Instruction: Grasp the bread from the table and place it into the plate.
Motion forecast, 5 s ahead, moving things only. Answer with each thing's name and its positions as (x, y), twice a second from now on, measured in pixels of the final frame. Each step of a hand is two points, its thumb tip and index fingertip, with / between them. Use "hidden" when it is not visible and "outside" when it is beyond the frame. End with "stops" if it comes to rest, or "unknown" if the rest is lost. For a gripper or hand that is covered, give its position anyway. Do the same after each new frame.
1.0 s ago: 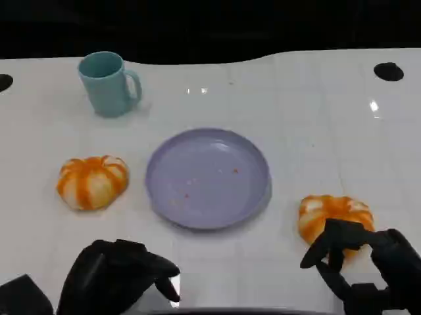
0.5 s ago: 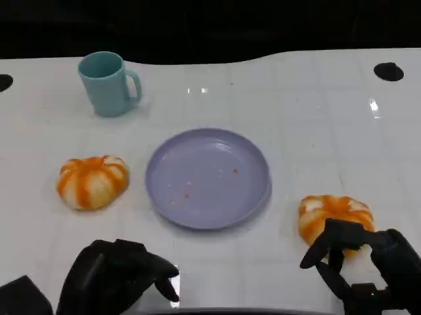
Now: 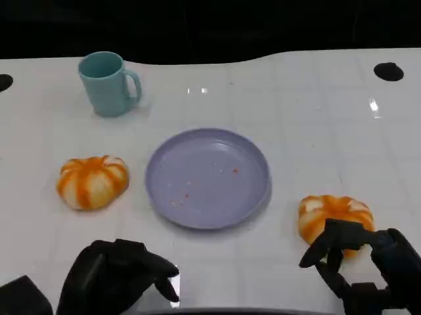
orange striped bread roll: (335, 226) (335, 226) (335, 226) (335, 226) (334, 225) (332, 224) (330, 222) (322, 214) (322, 203) (316, 177) (288, 157)
left black robot hand: (177, 300)/(178, 272) (177, 300)/(177, 272) (179, 299)/(180, 271) (182, 299)/(182, 271) (183, 300)/(184, 272) (185, 301)/(186, 273) (186, 302)/(187, 274) (187, 300)/(189, 272) stops
right black robot hand: (317, 264)/(301, 265) (316, 266)/(293, 228) (322, 268)/(298, 220) (328, 270)/(303, 213) (325, 259)/(302, 208) (321, 248)/(300, 203) (317, 238)/(299, 198) (309, 226)/(293, 191) (305, 215)/(294, 187) (297, 192)/(289, 156) (274, 181)/(263, 145)

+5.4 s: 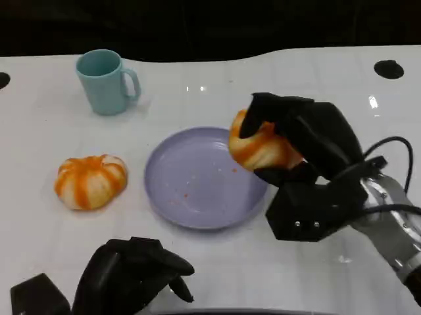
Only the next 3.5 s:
orange striped bread roll: (266, 141) (235, 155) (209, 169) (198, 181) (192, 188) stops
left black robot hand: (191, 301)/(193, 272) (193, 304)/(195, 275) (194, 307)/(195, 277) (191, 308)/(192, 278) (188, 307)/(189, 278) (185, 306)/(186, 277) (183, 305)/(183, 277) (181, 305)/(182, 277)
right black robot hand: (255, 172)/(241, 136) (231, 184)/(210, 142) (215, 196)/(189, 147) (232, 208)/(207, 146) (262, 229)/(239, 177) (295, 249)/(276, 231) (307, 252)/(291, 243) (316, 255)/(303, 253)

